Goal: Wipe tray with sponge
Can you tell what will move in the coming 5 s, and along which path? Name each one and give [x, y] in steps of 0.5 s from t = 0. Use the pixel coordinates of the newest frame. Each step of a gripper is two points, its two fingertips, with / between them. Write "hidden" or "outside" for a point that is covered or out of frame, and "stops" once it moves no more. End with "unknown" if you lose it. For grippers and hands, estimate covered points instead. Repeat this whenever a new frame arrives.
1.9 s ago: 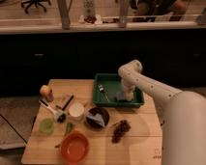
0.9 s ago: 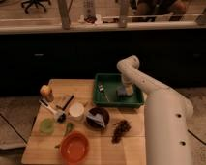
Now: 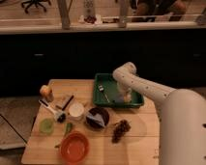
blue sponge: [120, 99] [127, 96] [121, 94] [123, 97] [126, 98] [127, 96] [120, 97] [122, 97] [127, 95] [126, 96] [122, 97]
robot's right gripper: [124, 99]/[124, 98] [131, 94]/[130, 93] [124, 93]/[124, 92] [122, 98]/[121, 97] [133, 98]/[132, 97] [132, 93]/[132, 92] [122, 96]/[122, 95] [127, 98]/[126, 97] [134, 94]/[133, 93] [127, 94]/[126, 93] [124, 95]/[124, 95]

